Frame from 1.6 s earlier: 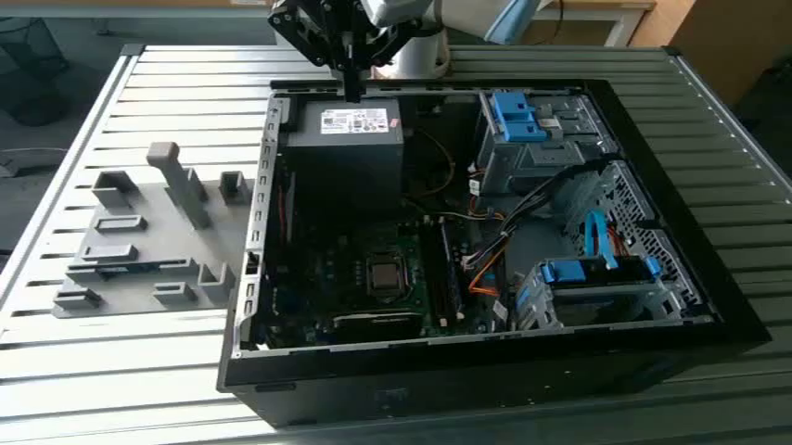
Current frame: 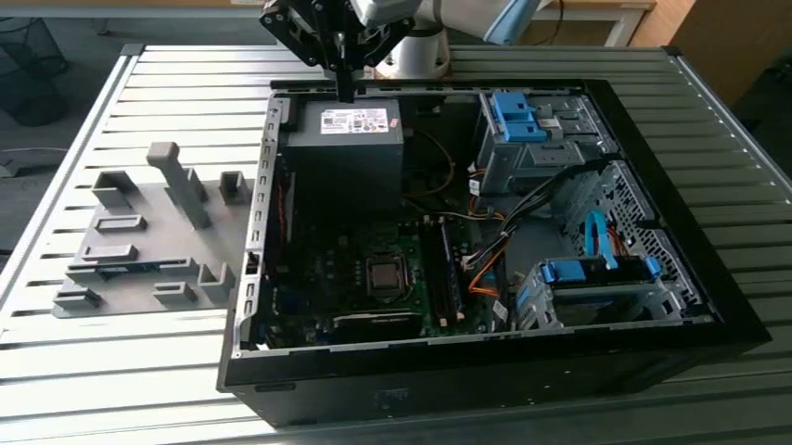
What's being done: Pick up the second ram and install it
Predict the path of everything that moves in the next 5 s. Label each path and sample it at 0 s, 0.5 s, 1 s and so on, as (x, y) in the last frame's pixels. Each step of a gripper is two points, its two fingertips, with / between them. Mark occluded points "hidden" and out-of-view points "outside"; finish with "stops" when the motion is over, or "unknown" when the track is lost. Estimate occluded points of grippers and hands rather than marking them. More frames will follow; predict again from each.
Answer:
gripper: (346, 109)/(346, 109) (340, 109)/(340, 109) (337, 109)/(336, 109) (333, 110)/(333, 110) (330, 110)/(330, 110) (327, 110)/(326, 110) (324, 110)/(323, 110) (321, 110)/(320, 110) (319, 111)/(318, 111) stops

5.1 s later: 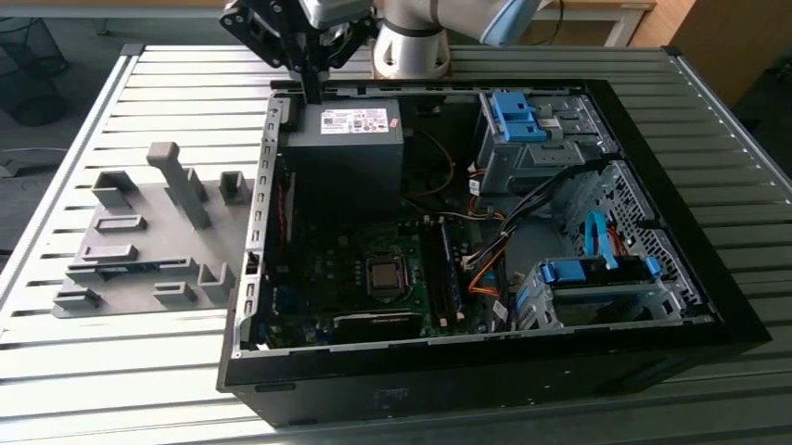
gripper: (313, 111)/(313, 111) (311, 111)/(310, 111) (308, 112)/(308, 112) (306, 112)/(305, 112) (303, 112)/(302, 112) (301, 112)/(300, 112) (298, 112)/(297, 112) (296, 113)/(295, 113) (293, 113)/(292, 113) stops

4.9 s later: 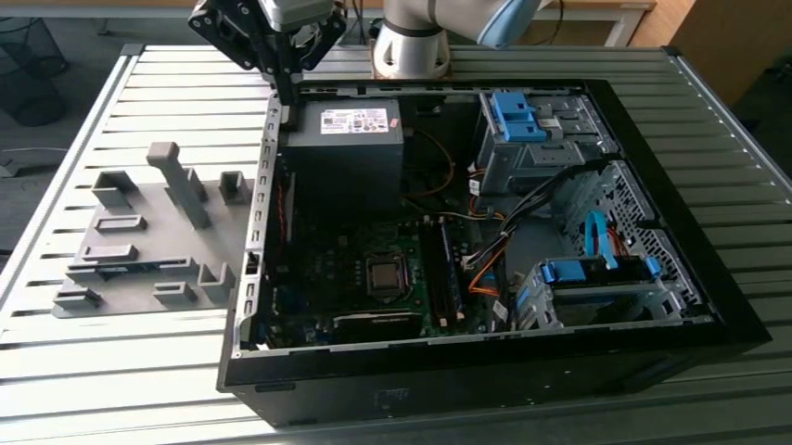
gripper: (289, 113)/(288, 113) (286, 113)/(285, 113) (283, 114)/(282, 114) (279, 114)/(278, 114) (274, 115)/(273, 115) (269, 118)/(268, 118) (268, 118)/(268, 118) (264, 120)/(263, 120) (253, 122)/(252, 122) (240, 123)/(240, 123) (237, 123)/(236, 123)

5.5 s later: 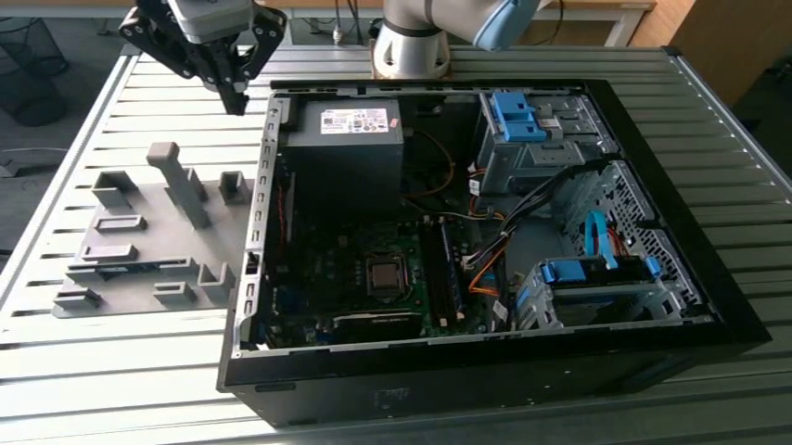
gripper: (236, 123)/(235, 123) (229, 124)/(228, 124) (218, 124)/(217, 124) (208, 124)/(207, 124) (201, 125)/(201, 125) (201, 125)/(200, 125) (197, 134)/(196, 134) (177, 139)/(176, 139) (155, 142)/(154, 142) (137, 147)/(137, 146) (114, 151)/(114, 151)

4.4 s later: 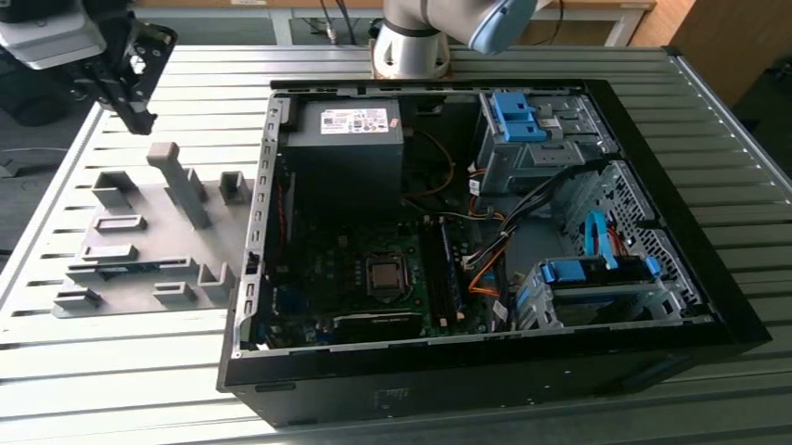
gripper: (141, 145)/(141, 145) (119, 150)/(119, 150) (95, 154)/(94, 154) (72, 157)/(71, 157) (48, 160)/(48, 160) (41, 161)/(40, 161) stops

